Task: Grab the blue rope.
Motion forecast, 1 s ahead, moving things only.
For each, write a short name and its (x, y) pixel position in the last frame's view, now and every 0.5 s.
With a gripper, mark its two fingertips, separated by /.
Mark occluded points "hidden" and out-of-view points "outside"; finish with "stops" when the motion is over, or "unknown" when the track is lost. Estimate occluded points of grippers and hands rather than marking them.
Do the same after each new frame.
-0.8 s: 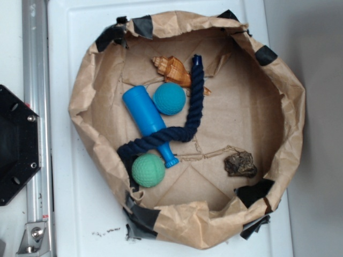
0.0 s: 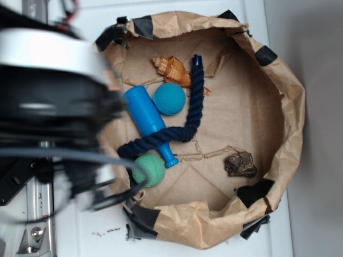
black robot gripper: (110, 91)/(107, 137) (144, 101)/(141, 145) (144, 126)/(145, 161)

